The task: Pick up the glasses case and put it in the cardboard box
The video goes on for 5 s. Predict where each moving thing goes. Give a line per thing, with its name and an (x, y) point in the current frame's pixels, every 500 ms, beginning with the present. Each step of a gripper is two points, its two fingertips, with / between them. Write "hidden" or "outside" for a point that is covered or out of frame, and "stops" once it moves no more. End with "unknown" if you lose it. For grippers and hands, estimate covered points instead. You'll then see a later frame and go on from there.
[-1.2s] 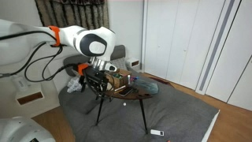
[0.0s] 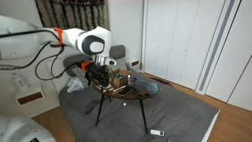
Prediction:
black glasses case: (126, 92) (126, 92) (126, 92) (126, 92) (126, 92) (126, 92) (126, 92) (126, 92) (126, 92) (125, 91) (119, 86)
gripper: (102, 91)/(91, 86) (112, 86)/(102, 83) (119, 89)/(109, 86) (122, 92)/(113, 89) (124, 93)/(116, 90) (124, 93)/(117, 90) (126, 93)/(119, 91) (127, 94)/(120, 92) (128, 95)/(122, 93) (127, 95)/(122, 93) (122, 92)/(116, 90)

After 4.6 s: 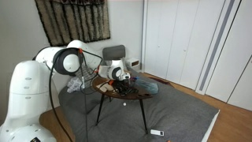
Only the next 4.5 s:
black glasses case: (125, 90) (117, 84) (115, 79) (112, 73) (111, 69) (114, 71) (116, 74) (117, 75) stops
gripper: (126, 95)/(121, 93) (120, 90)/(114, 88) (108, 76)/(103, 74) (108, 72)/(103, 70) (111, 72)/(107, 70) (113, 74)/(110, 71) (115, 75)/(112, 72) (115, 73)/(111, 70) (114, 70)/(108, 67) (114, 71)/(106, 68)

